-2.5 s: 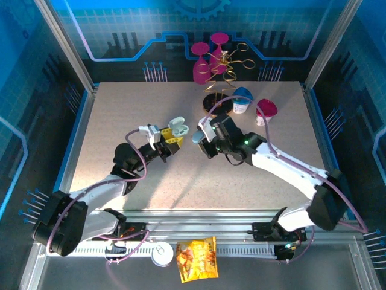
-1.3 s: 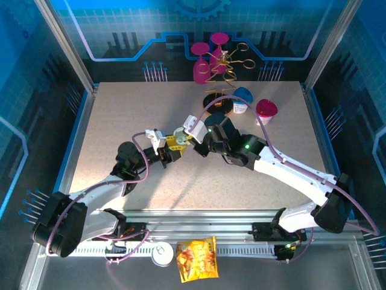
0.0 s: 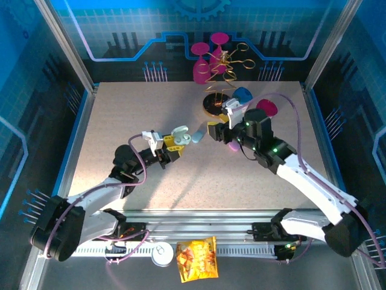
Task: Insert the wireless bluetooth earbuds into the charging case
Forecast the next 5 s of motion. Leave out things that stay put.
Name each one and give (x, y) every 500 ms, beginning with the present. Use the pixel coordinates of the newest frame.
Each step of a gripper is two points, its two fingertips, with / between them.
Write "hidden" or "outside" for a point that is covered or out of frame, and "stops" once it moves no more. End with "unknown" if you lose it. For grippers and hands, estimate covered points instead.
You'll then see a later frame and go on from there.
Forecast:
mint green charging case: (181, 136) (177, 133) (174, 133) (173, 133) (173, 134) (172, 132) (171, 130) (175, 130) stops
mint green earbud: (186, 138) (182, 135) (179, 135) (179, 135) (178, 135) (177, 134) (176, 132) (180, 131) hidden hidden hidden
robot's left gripper: (181, 139)/(184, 145) (176, 136)/(179, 143) (174, 136)/(177, 143) (174, 136)/(177, 143) (174, 136)/(176, 143) (173, 135)/(176, 142) (172, 133)/(175, 140) (175, 132)/(179, 138) stops
robot's right gripper: (209, 124)/(219, 117) (178, 140)/(188, 136) (151, 146)/(161, 141) (147, 151)/(154, 147) (149, 151)/(153, 149) (156, 152)/(158, 151) (179, 136)/(181, 135) (197, 126)/(199, 125) (170, 129)/(172, 127) (169, 130)/(171, 128) (169, 132)/(171, 130)

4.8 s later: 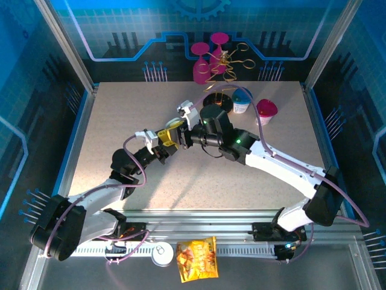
mint green charging case: (176, 129) (176, 129) (176, 129) (174, 128) (177, 134) (178, 134) (177, 132) (176, 131) (177, 132) (177, 133) (191, 135)
robot's left gripper: (175, 131)/(179, 137) (175, 132)/(179, 137) (175, 133)/(179, 138) (174, 131)/(178, 137) (178, 135)/(182, 141) (176, 134)/(180, 140) (176, 131)/(180, 137) (177, 132)/(180, 138) (177, 133)/(181, 139) (178, 134)/(182, 139) (175, 133)/(187, 152)
robot's right gripper: (169, 131)/(171, 130) (169, 133)/(172, 130) (168, 135)/(173, 131) (172, 133)/(180, 126) (174, 122)/(185, 115) (180, 132)/(190, 126) (186, 129)/(197, 130) (180, 124)/(184, 127) (183, 125)/(189, 129) (180, 131)/(181, 132) (193, 130)/(196, 131)

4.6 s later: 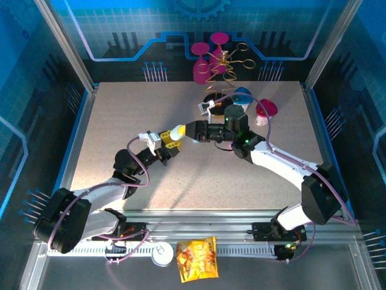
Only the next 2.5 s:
mint green charging case: (177, 133) (194, 136) (202, 147) (210, 157) stops
robot's left gripper: (178, 134)/(182, 140) (177, 140)/(189, 160) (179, 155)/(189, 174) (164, 142)/(180, 156) (128, 136)/(150, 140) (126, 136)/(146, 136)
robot's right gripper: (180, 131)/(182, 131) (196, 134)/(199, 135) (206, 155)/(209, 156) (209, 144)/(227, 144) (245, 139)/(267, 135) (248, 139)/(269, 136)

